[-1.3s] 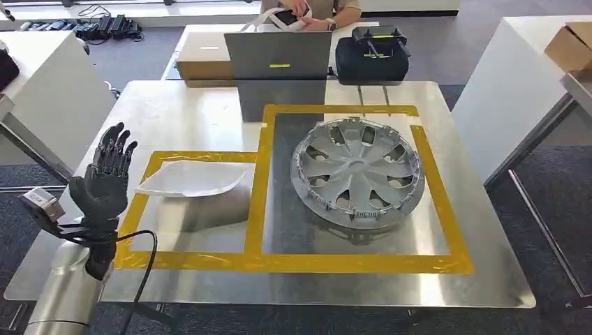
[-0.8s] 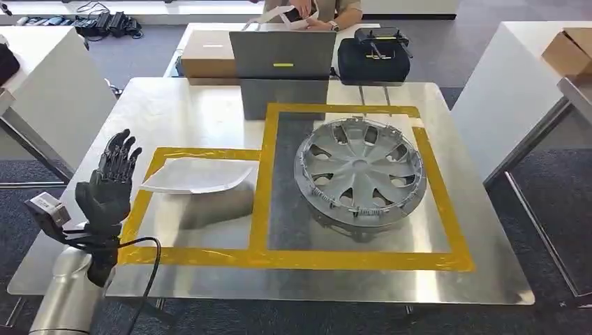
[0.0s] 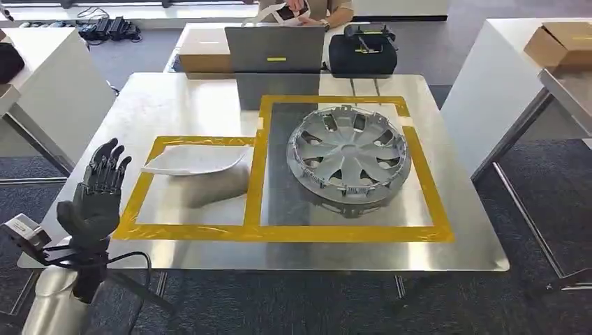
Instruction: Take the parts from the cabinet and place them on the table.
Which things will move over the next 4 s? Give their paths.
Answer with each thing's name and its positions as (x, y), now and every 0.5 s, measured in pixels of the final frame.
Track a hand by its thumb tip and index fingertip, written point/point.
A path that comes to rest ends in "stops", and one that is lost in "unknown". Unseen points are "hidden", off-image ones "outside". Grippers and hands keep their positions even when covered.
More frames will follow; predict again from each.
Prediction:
left robot hand: (64, 204)/(116, 140) (69, 209)/(122, 144) (66, 222)/(110, 163) (92, 246)/(120, 209) (104, 296)/(121, 275) outside outside outside outside

